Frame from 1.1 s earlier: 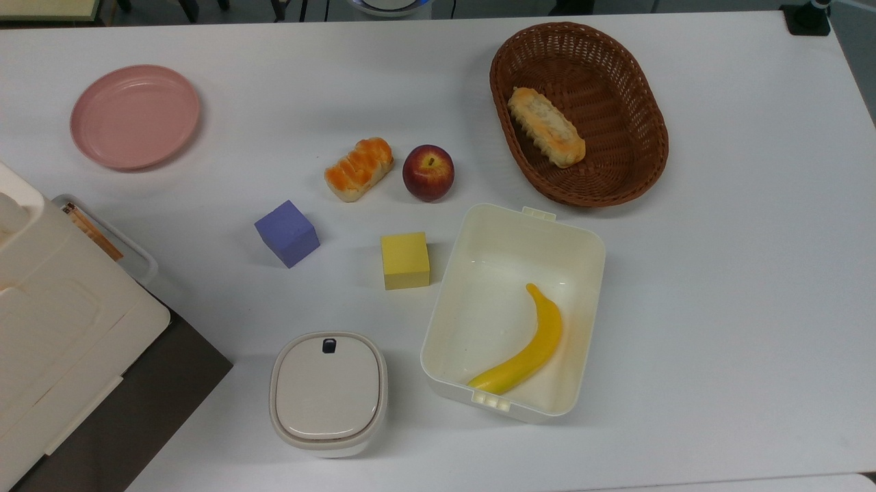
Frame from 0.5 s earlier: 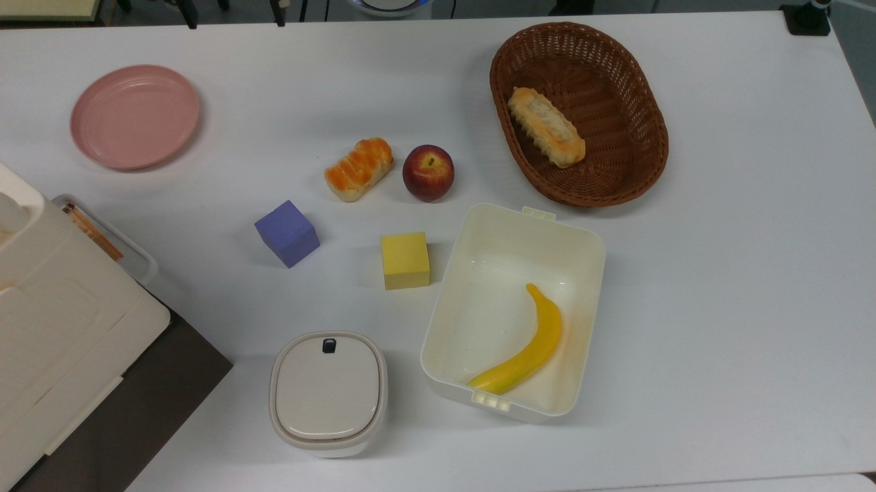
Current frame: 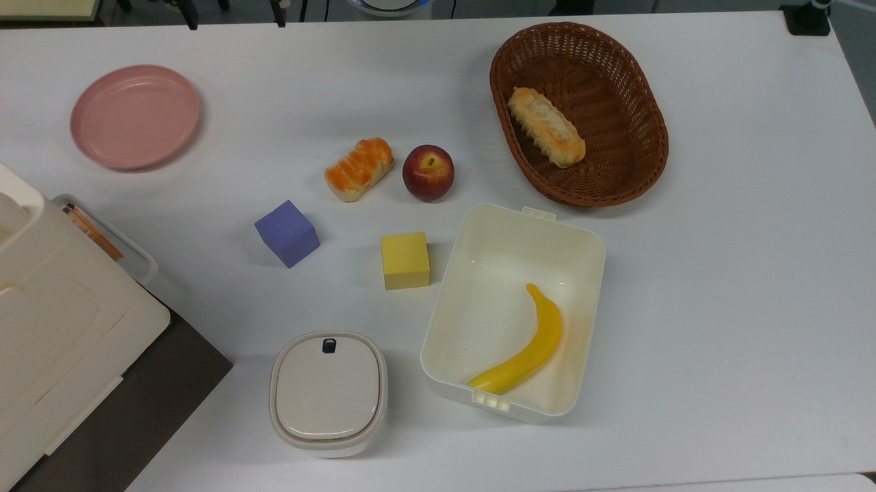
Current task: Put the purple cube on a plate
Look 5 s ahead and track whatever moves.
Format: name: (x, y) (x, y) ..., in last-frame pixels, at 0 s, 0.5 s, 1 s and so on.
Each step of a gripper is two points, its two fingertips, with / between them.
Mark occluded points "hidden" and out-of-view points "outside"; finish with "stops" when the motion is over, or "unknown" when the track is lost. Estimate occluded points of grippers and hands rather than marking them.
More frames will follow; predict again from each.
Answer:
purple cube: (287, 234) (287, 234) (287, 234) (287, 234) (287, 234) (286, 235) (274, 228) (233, 185) (177, 132) (138, 83) (135, 105)
gripper: (197, 23)/(277, 21) (201, 33)/(280, 29) (207, 89)/(283, 77) (223, 169)/(290, 152) (245, 225)/(305, 202) (246, 244)/(299, 215) (261, 243)/(294, 225) (202, 185)/(241, 169) (160, 130)/(202, 119) (119, 82)/(158, 73) (119, 108)/(155, 101)

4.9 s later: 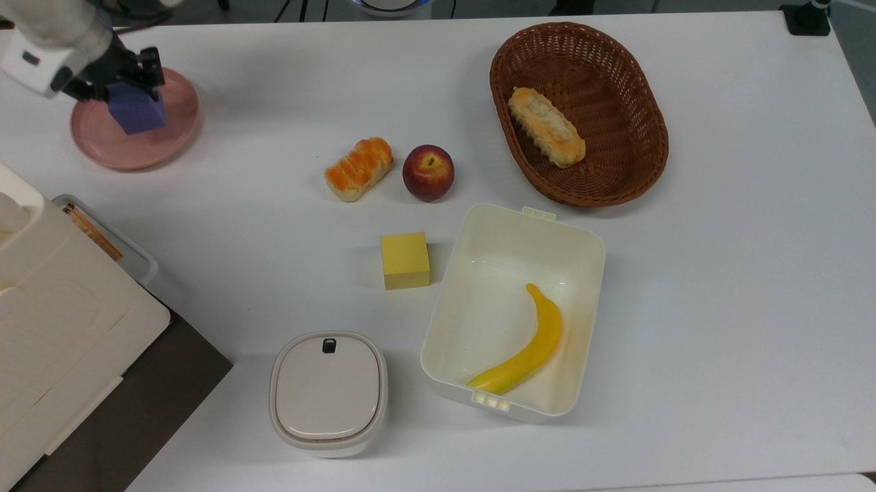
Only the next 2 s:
purple cube: (134, 104) (138, 116) (143, 125) stops
gripper: (118, 105)/(154, 97) (119, 116)/(157, 107) (94, 97)/(157, 84) (156, 89)/(230, 85) (244, 79)/(321, 84)

